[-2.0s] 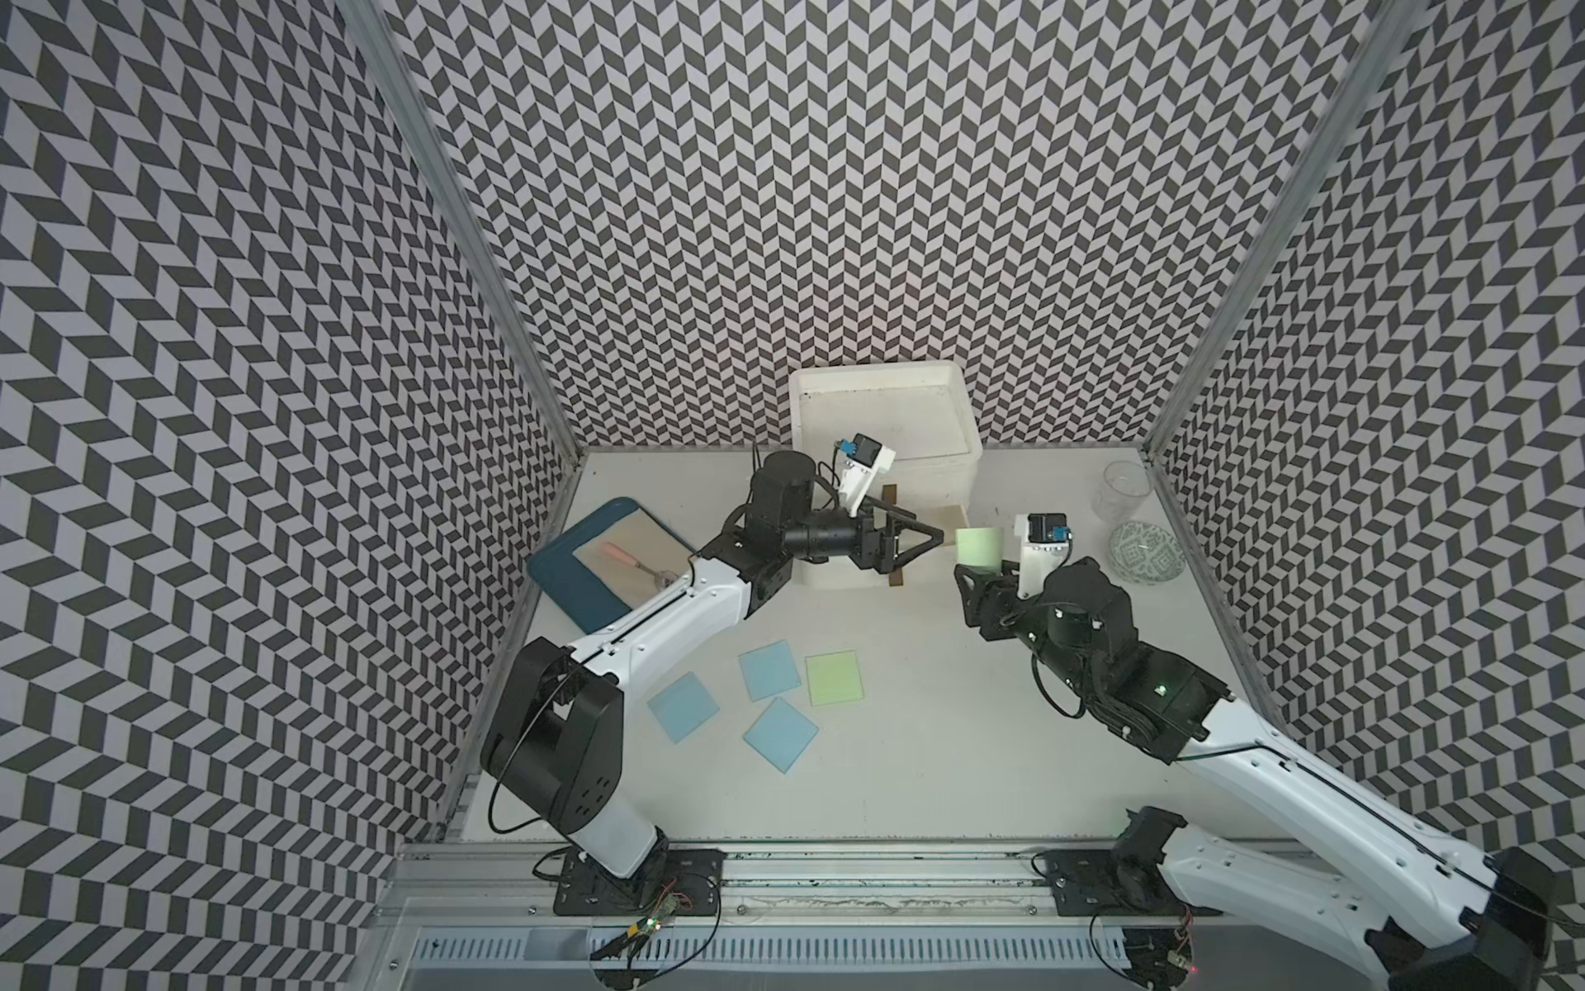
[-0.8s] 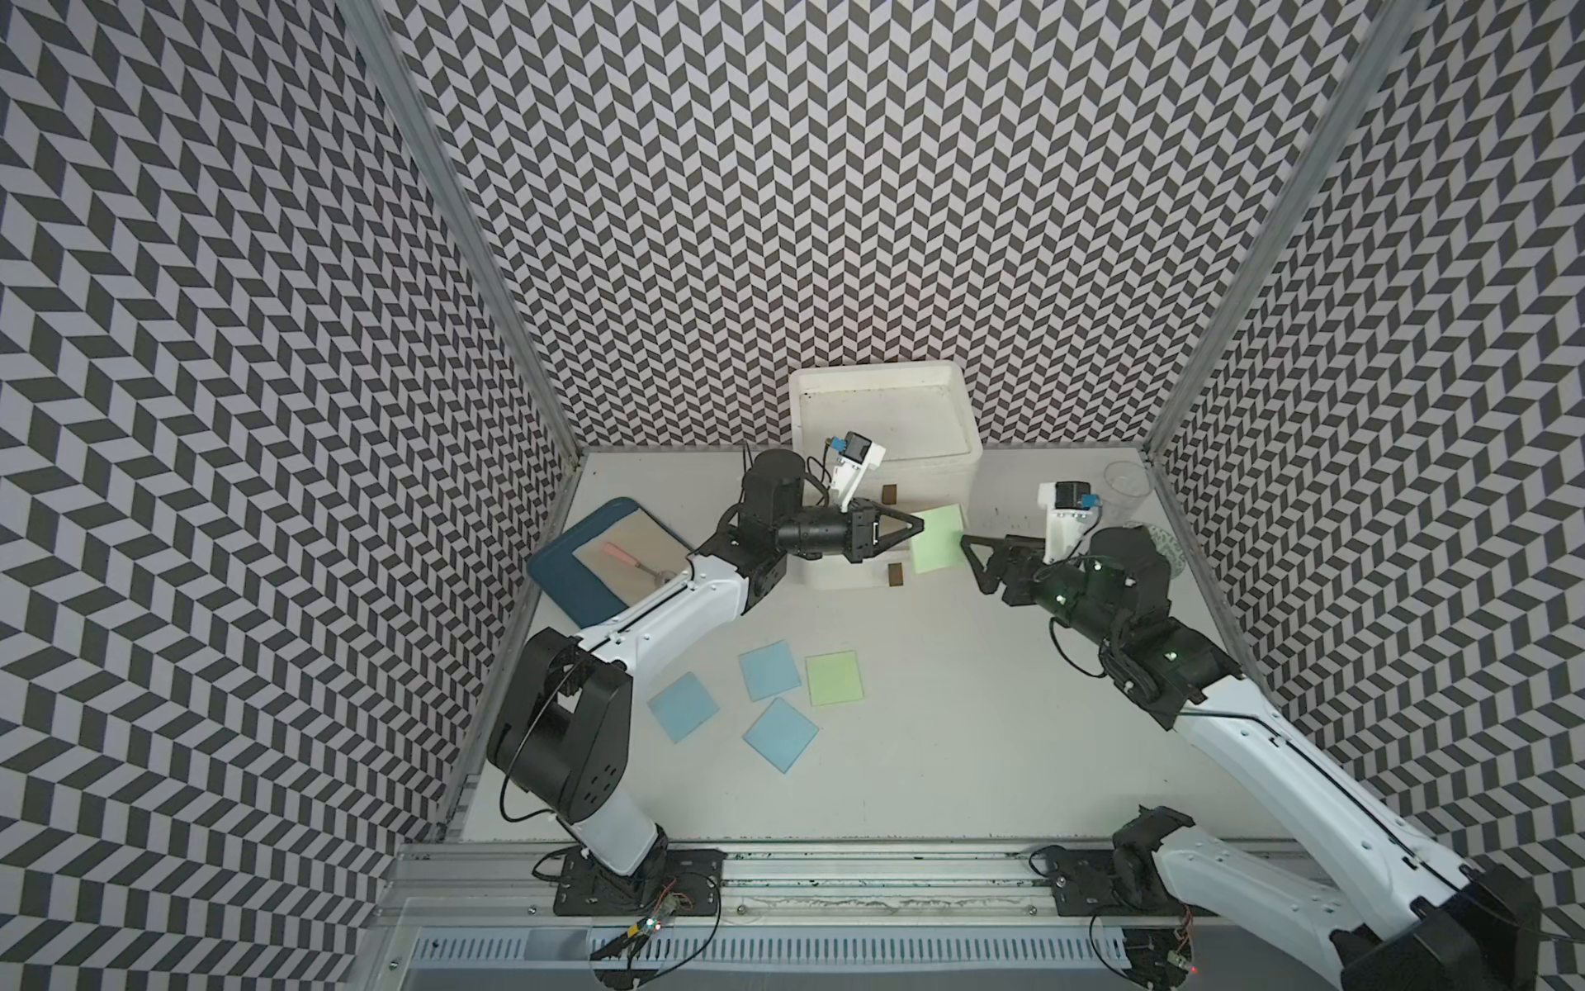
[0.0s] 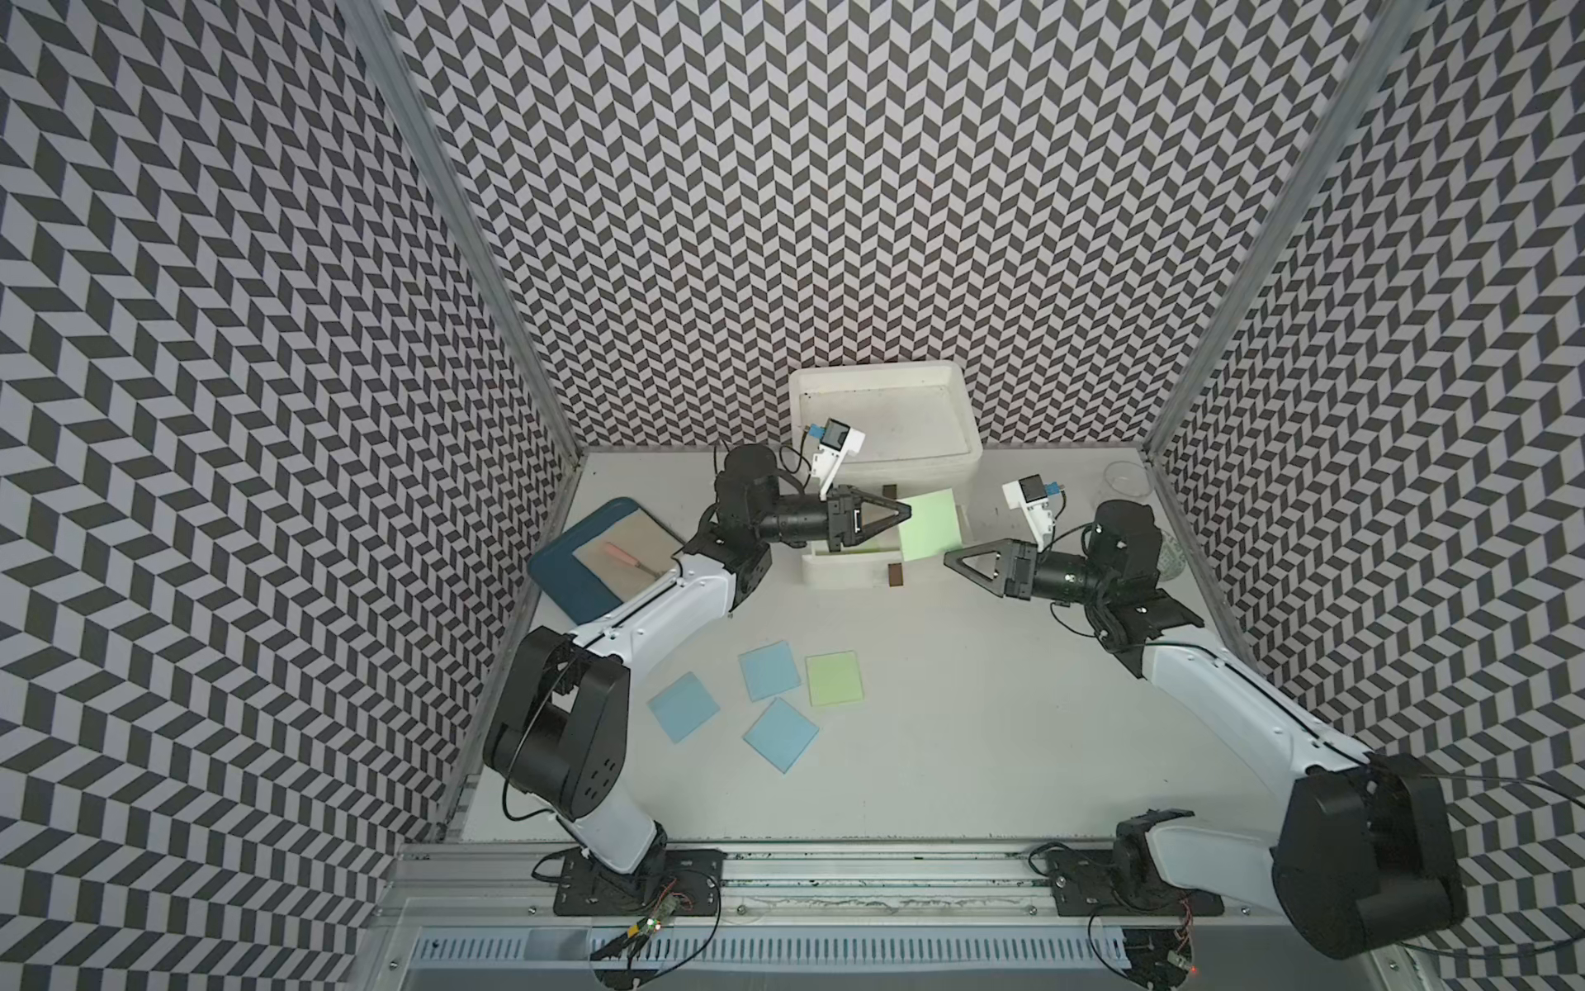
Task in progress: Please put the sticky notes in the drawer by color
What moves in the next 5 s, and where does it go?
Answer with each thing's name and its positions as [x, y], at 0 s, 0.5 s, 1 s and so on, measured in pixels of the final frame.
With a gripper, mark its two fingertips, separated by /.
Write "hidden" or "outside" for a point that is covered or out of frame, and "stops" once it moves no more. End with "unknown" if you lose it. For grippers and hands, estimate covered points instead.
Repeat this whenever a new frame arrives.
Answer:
green sticky note pad: [929, 525] [931, 530] [934, 525] [927, 512] [923, 507] [909, 525] [892, 538] stops
green sticky note pad: [835, 676] [835, 676] [835, 676] [835, 676] [835, 676] [835, 676] [835, 676] [835, 676] hidden hidden [886, 587]
robot's left gripper: [910, 511]/[911, 512] [915, 517]/[915, 517] [900, 507]/[909, 512] [865, 495]/[882, 498] [865, 496]/[883, 498] [866, 495]/[883, 498] [835, 486]/[855, 484] [804, 490]/[822, 483] [803, 487]/[820, 479] [803, 486]/[820, 479] [819, 491]/[835, 486]
robot's right gripper: [946, 558]/[951, 559] [949, 550]/[950, 549] [957, 545]/[957, 545] [945, 515]/[946, 515] [945, 524]/[948, 524] [936, 532]/[955, 533] [854, 624]/[889, 605] [799, 702]/[854, 673] [806, 700]/[862, 673] [829, 699]/[871, 680] [858, 605]/[902, 592]

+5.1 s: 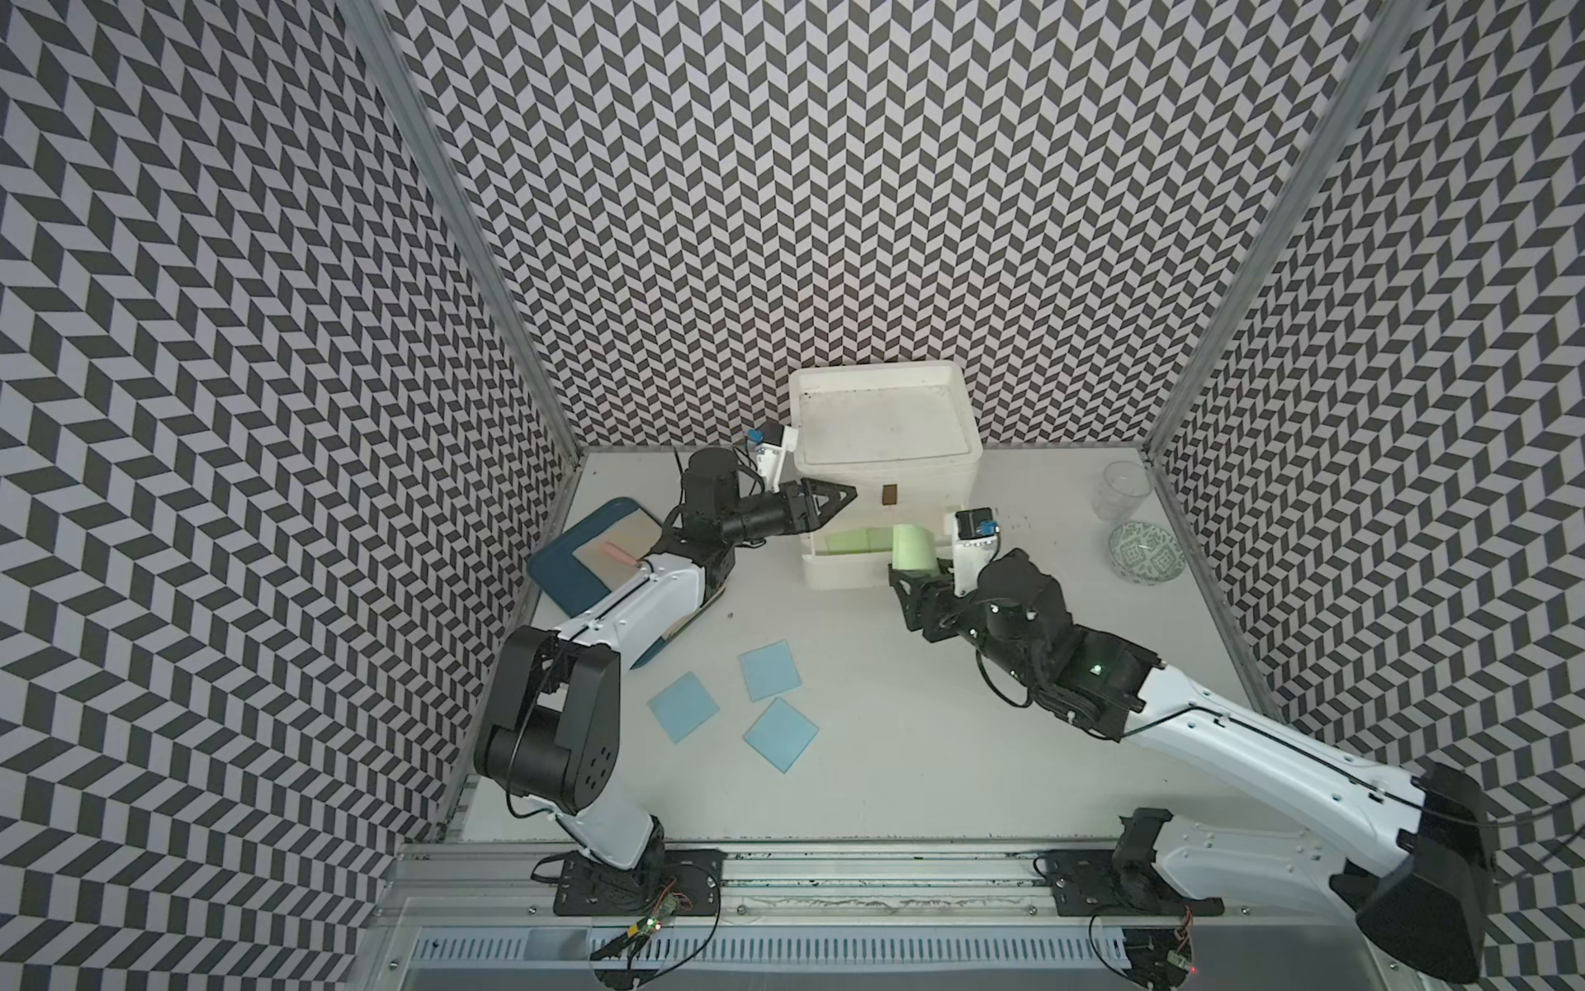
green sticky note pad: [911, 548] [933, 532] [930, 534] [912, 522] stops
robot's left gripper: [840, 495]/[856, 492] [914, 522]/[924, 529] [916, 523]/[921, 527] [898, 511]/[899, 511] [893, 499]/[893, 500] [903, 511]/[904, 512] [901, 508]/[902, 511] [853, 491]/[865, 492] stops
robot's right gripper: [893, 574]/[936, 565] [916, 556]/[959, 548] [908, 561]/[951, 550] [922, 552]/[974, 542] [938, 558]/[947, 560] [947, 555]/[947, 555] [951, 552]/[951, 552] [954, 552]/[955, 553] [953, 540]/[955, 541] stops

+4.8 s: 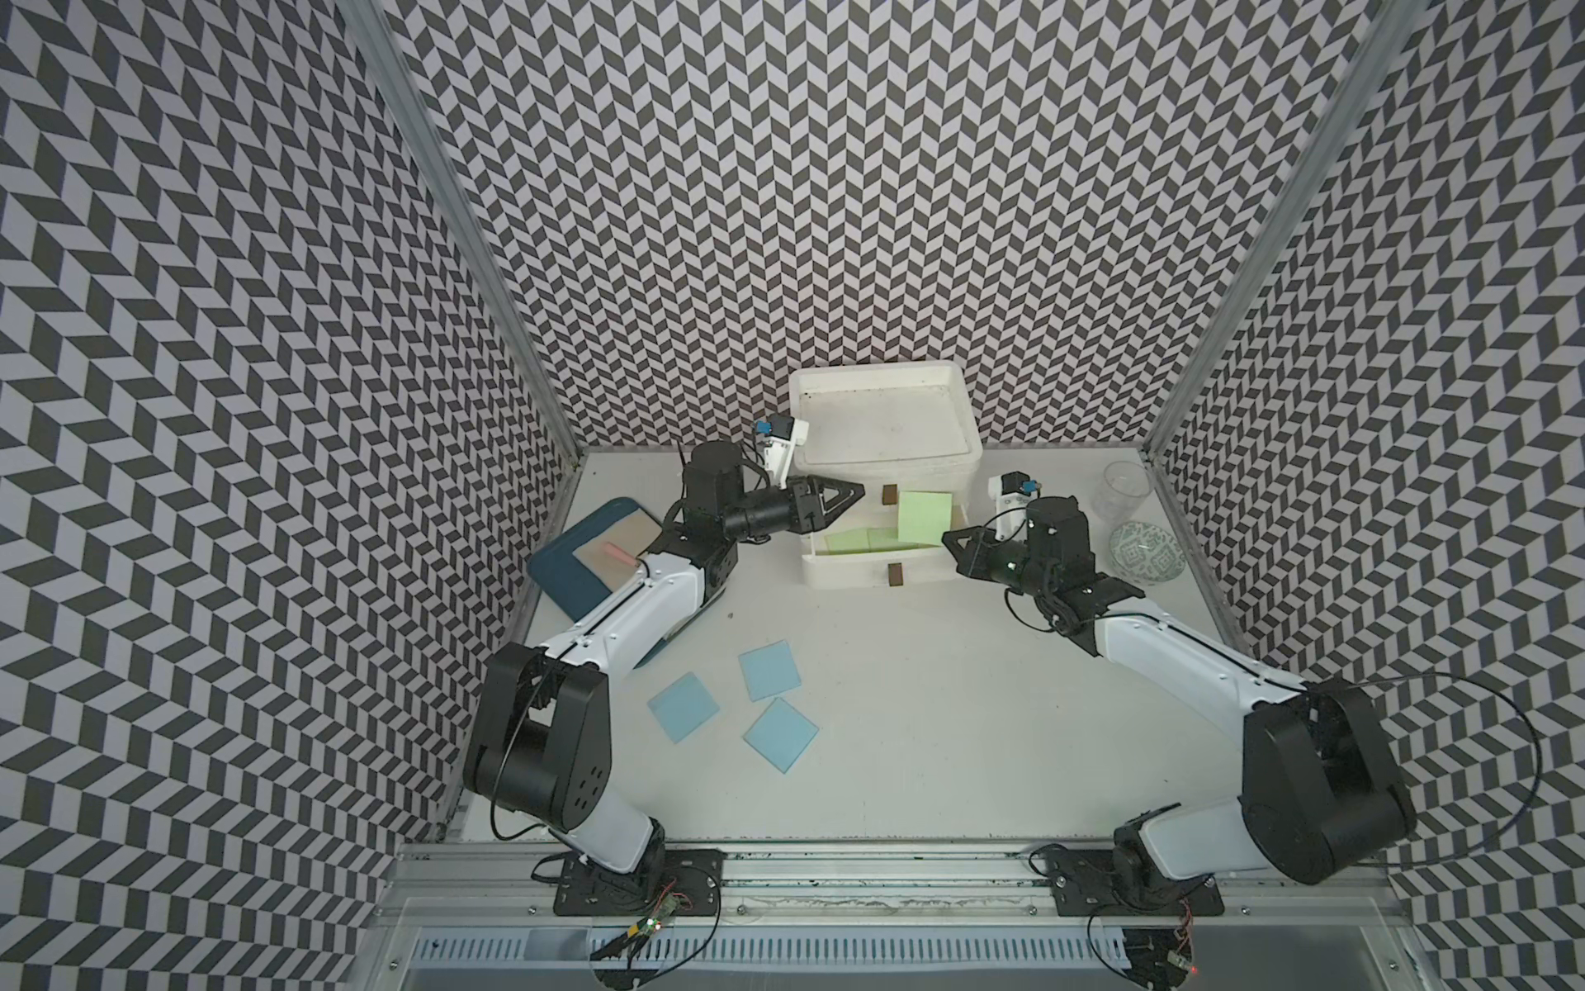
white drawer with brown handle: [892, 543] [892, 543] [892, 543] [892, 543] [892, 543] [889, 541] [885, 539] [884, 536] [884, 528] [884, 513] [886, 505]
robot's left gripper: [851, 489]/[864, 490] [851, 489]/[864, 490] [851, 489]/[864, 490] [833, 489]/[849, 487] [796, 479]/[815, 474] [786, 460]/[809, 453] [779, 424]/[806, 417] [787, 433]/[812, 427] stops
robot's right gripper: [946, 536]/[948, 536] [943, 535]/[949, 537] [934, 526]/[957, 526] [825, 694]/[856, 670] [806, 732]/[847, 694] [855, 608]/[901, 601] [872, 581]/[905, 581] [867, 569]/[884, 570] [885, 558]/[890, 559] [880, 533]/[885, 534] [882, 516]/[892, 518]

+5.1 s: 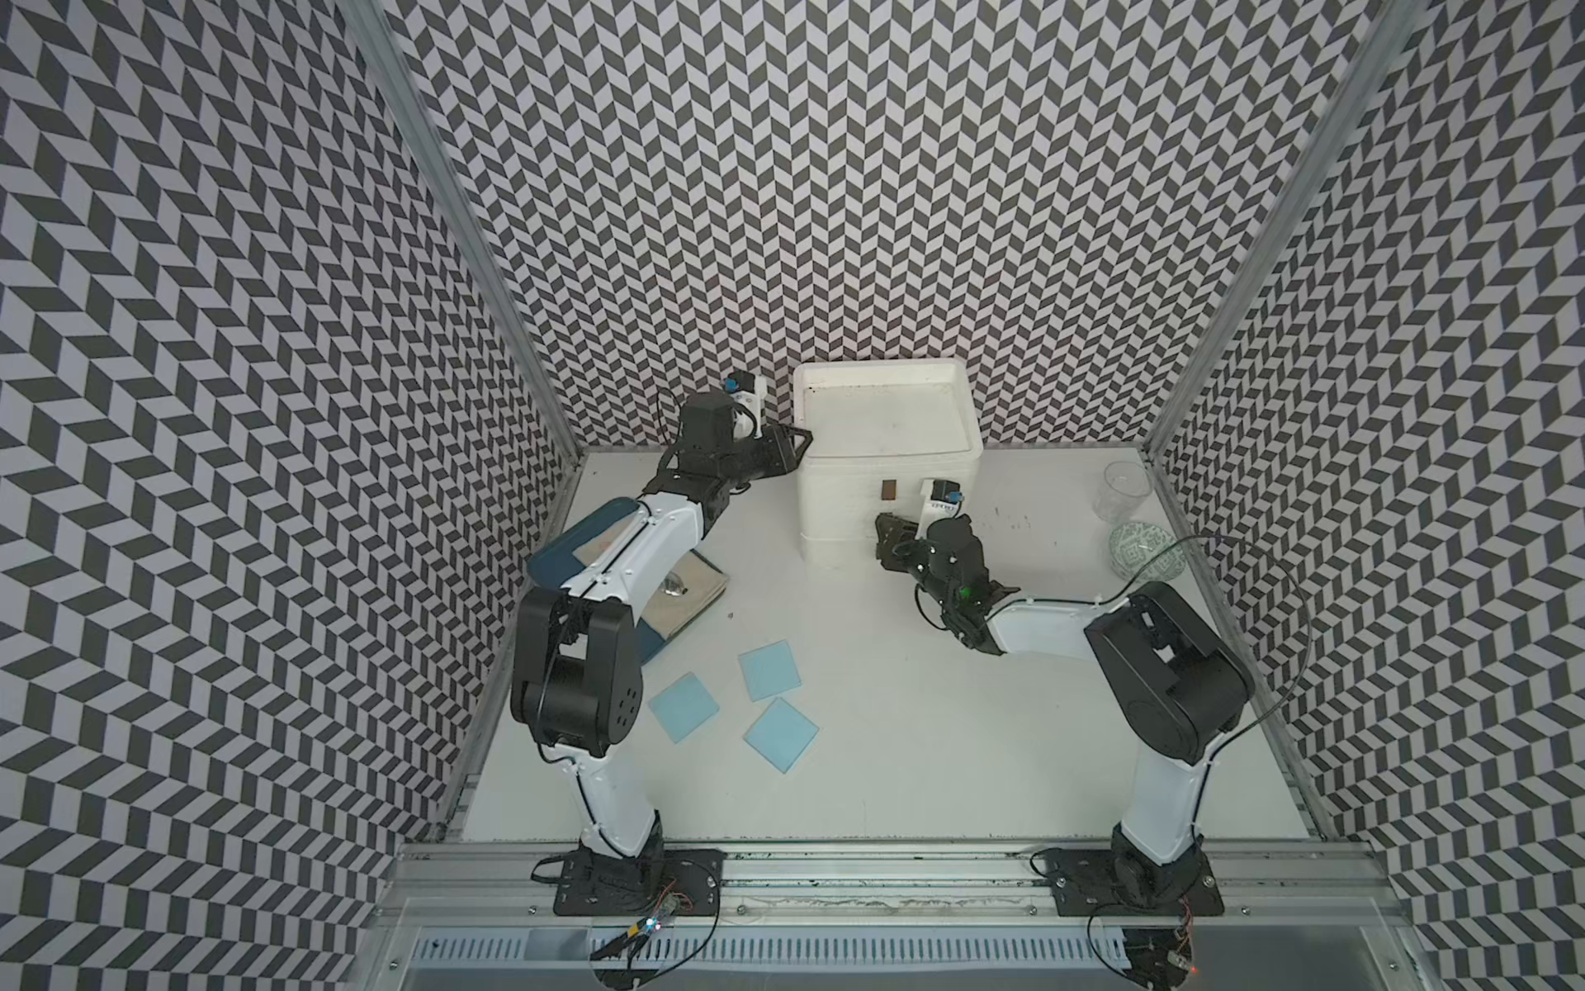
white drawer cabinet: [887, 458] [892, 458] [902, 460] [906, 461] [906, 461] [909, 461] [911, 463] [919, 479] stops
white drawer with brown handle: [887, 505] [892, 508] [904, 510] [909, 510] [909, 510] [913, 510] [916, 510] [918, 524] stops
white drawer with brown handle: [884, 540] [889, 543] [900, 544] [904, 545] [904, 545] [908, 548] [915, 561] [918, 591] stops
robot's left gripper: [798, 440]/[813, 437] [804, 442]/[818, 439] [819, 449]/[835, 447] [819, 452]/[837, 450] [820, 454]/[838, 451] [821, 455]/[838, 451] [825, 457]/[842, 454] [825, 458]/[842, 455] [827, 461]/[850, 458] [768, 433]/[795, 428] [744, 501]/[769, 491]
robot's right gripper: [880, 517]/[897, 520] [889, 560]/[915, 564] [887, 552]/[915, 558] [888, 553]/[916, 559] [898, 555]/[918, 559] [909, 558]/[911, 559] [922, 583]/[924, 584] [918, 646]/[920, 646] [910, 658]/[933, 657] [855, 635]/[888, 619] [774, 746]/[808, 702]

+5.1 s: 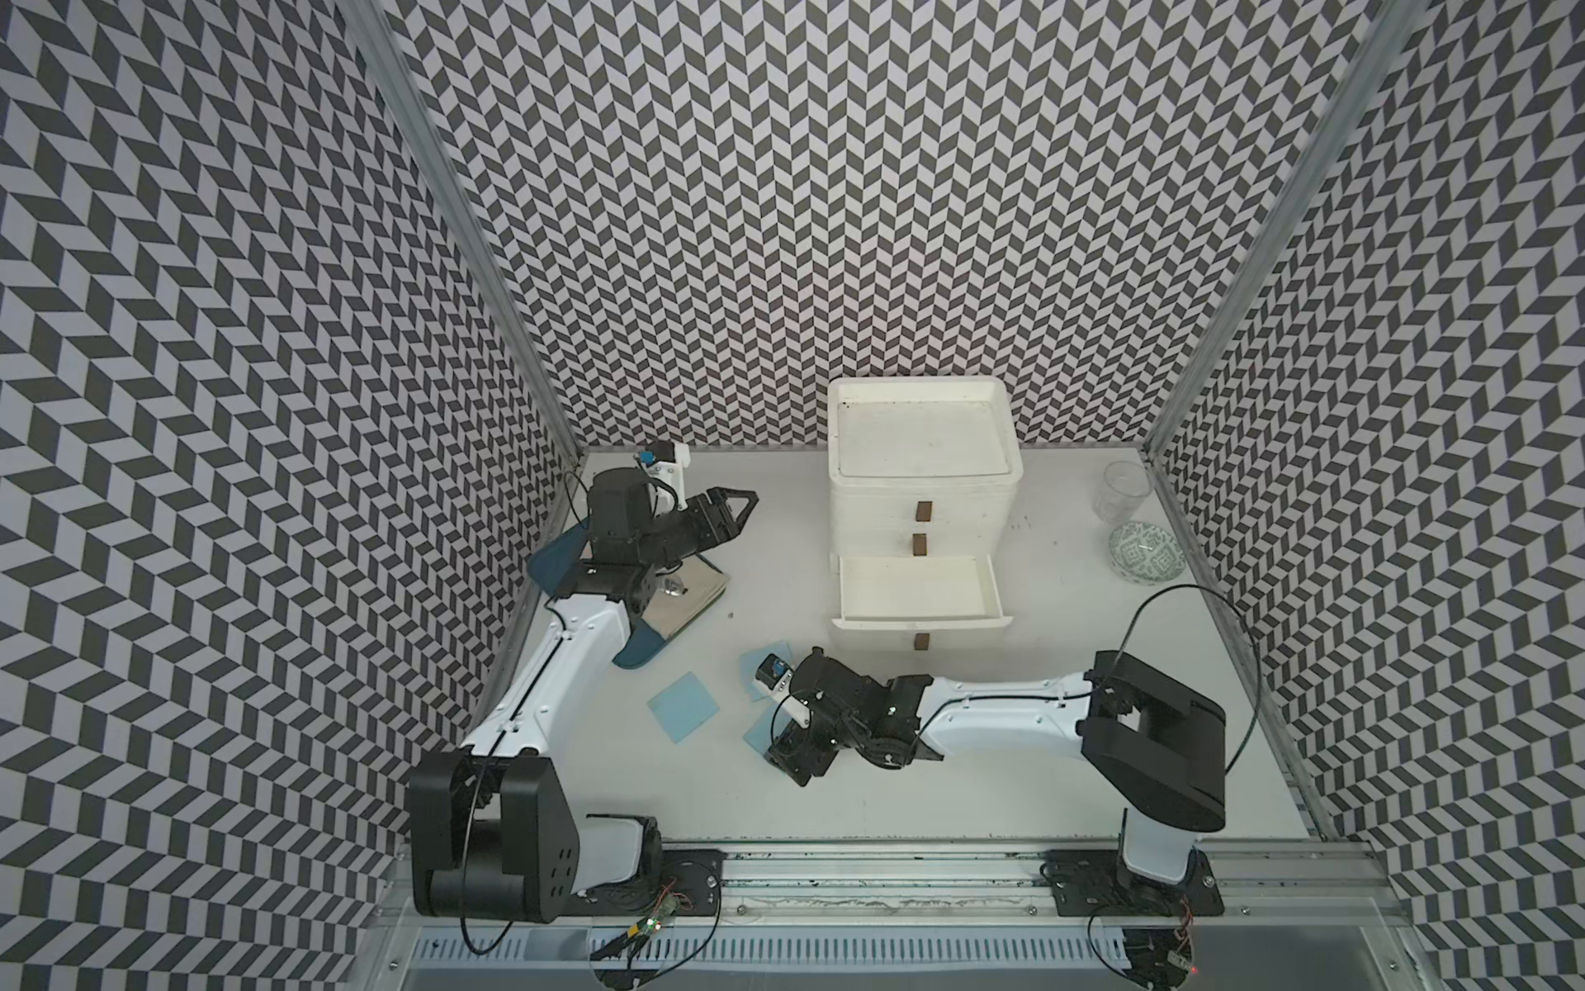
blue sticky note pad: [780, 733] [780, 733] [780, 733] [777, 730] [800, 681] [849, 622] [868, 601] [870, 596] [871, 591] [878, 596] [899, 586]
robot's left gripper: [732, 508]/[757, 498] [709, 571]/[734, 560] [700, 582]/[725, 572] [698, 592]/[723, 582] [726, 594]/[748, 588] [823, 613]/[834, 617] [853, 608]/[862, 611] [858, 601]/[860, 601] [846, 577]/[847, 577] [856, 586]/[857, 586] [860, 586]/[861, 587]
robot's right gripper: [768, 756]/[800, 710] [760, 764]/[792, 713] [770, 759]/[804, 706] [771, 758]/[799, 713] [796, 727]/[826, 688] [844, 633]/[883, 606] [855, 633]/[893, 607] [860, 632]/[902, 606] [939, 582]/[971, 573] [912, 617]/[914, 610] [913, 616]/[913, 615]

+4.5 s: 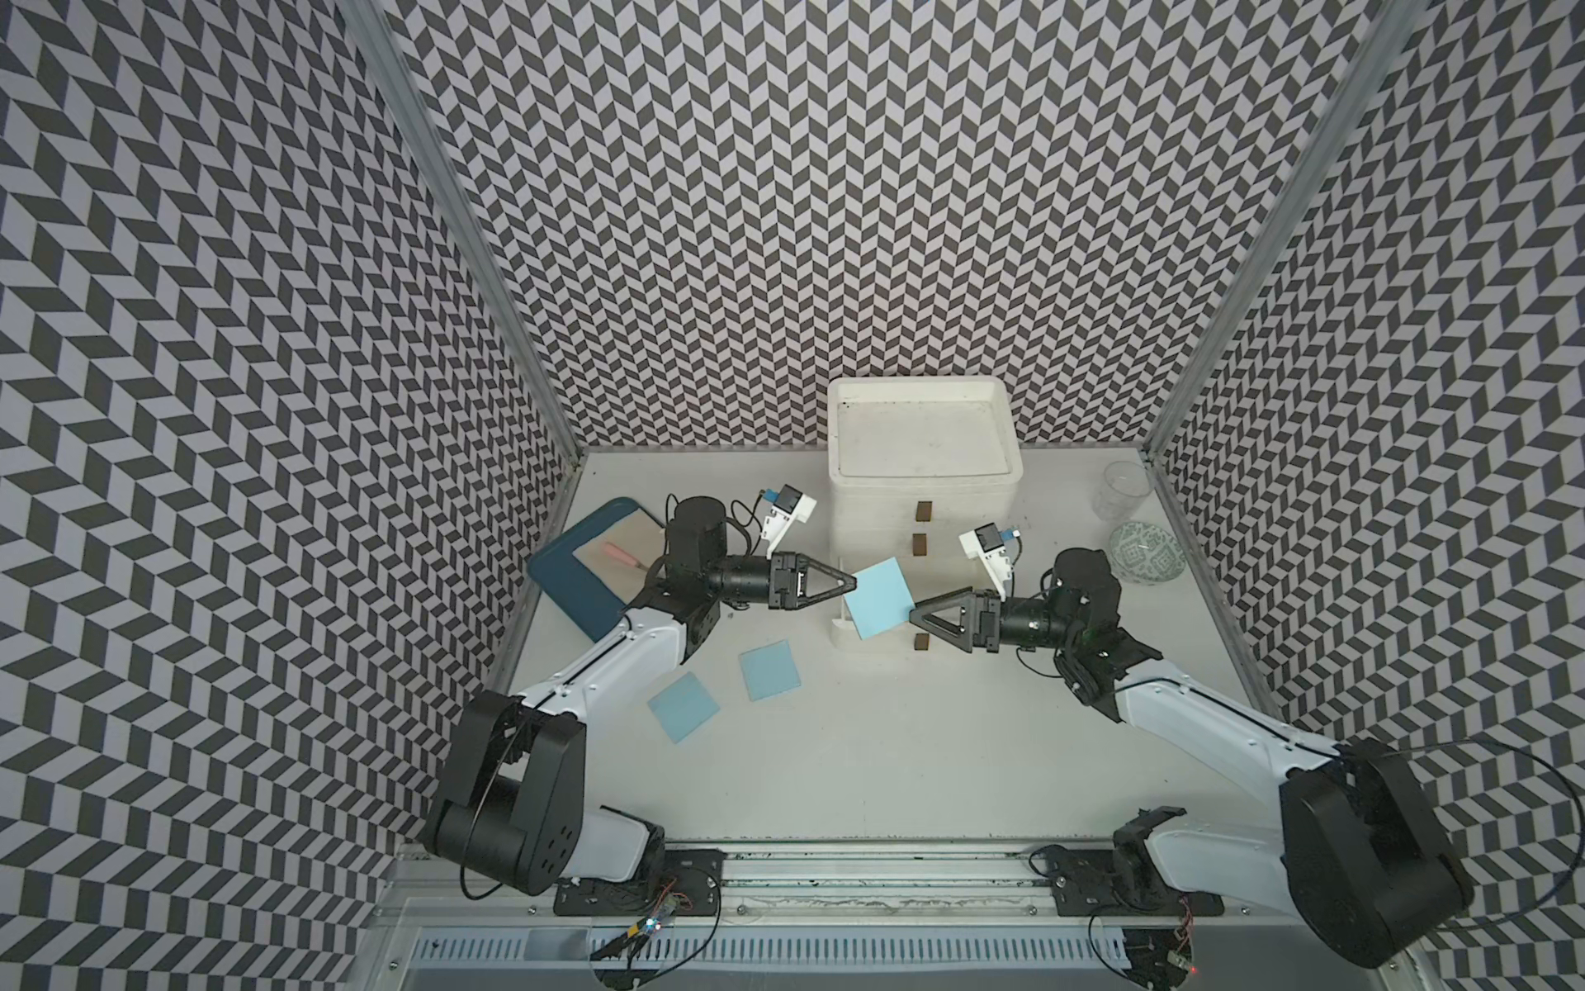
blue sticky note pad: [877, 597] [898, 586] [916, 578] stops
robot's left gripper: [855, 584]/[855, 584] [861, 587]/[861, 587] [816, 571]/[829, 570] [789, 589]/[812, 587] [765, 610]/[795, 606] [733, 605]/[762, 597] [736, 608]/[763, 600] [732, 599]/[758, 591] [712, 584]/[739, 576] stops
robot's right gripper: [911, 616]/[914, 610] [913, 617]/[913, 616] [940, 593]/[942, 594] [945, 582]/[955, 585] [898, 604]/[923, 599] [837, 636]/[869, 620] [761, 689]/[801, 657] [743, 700]/[790, 666] [754, 693]/[802, 659] stops

